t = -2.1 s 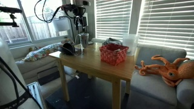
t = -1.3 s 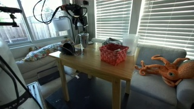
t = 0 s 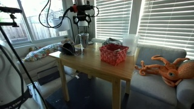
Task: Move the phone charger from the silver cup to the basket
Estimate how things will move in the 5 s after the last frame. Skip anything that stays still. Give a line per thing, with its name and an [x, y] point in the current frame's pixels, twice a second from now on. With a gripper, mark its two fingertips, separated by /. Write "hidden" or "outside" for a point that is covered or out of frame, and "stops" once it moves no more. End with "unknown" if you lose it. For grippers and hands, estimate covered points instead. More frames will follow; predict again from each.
white phone charger with cable: [81, 38] [81, 38] [81, 38] [81, 38] [81, 38] [82, 39] [82, 39] [82, 39] [82, 38] [82, 36] [83, 34]
gripper: [89, 27]/[79, 29] [89, 30]/[79, 31] [87, 32]/[81, 32] [86, 33]/[81, 34] [85, 35]/[82, 35] [86, 36]/[83, 36] [86, 36]/[83, 36] [85, 36]/[84, 36] [85, 36]/[85, 36] [85, 32]/[85, 32] [84, 28]/[84, 28]

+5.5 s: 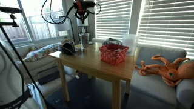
white phone charger with cable: [83, 31] [81, 27] [84, 25] [88, 24] [94, 25] [98, 27] [103, 29] [103, 31] [104, 32] [107, 34] [111, 39]
gripper: [83, 23]/[83, 23] [82, 19]/[82, 19] [83, 15]/[83, 15] [89, 12]/[89, 12] [95, 13]/[94, 13] [100, 15]/[99, 15] [105, 16]/[105, 16] [105, 19]/[105, 19] [105, 19]/[105, 19] [110, 21]/[110, 21] [115, 27]/[114, 27]

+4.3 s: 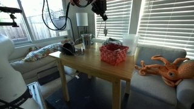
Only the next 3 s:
white phone charger with cable: [104, 32] [110, 37] [111, 42] [111, 47] [112, 49] stops
gripper: [106, 20]/[106, 20] [113, 23]/[113, 23] [115, 32]/[115, 32] [117, 36]/[116, 36] [118, 29]/[112, 30] [108, 23]/[99, 27] [101, 22]/[90, 25]

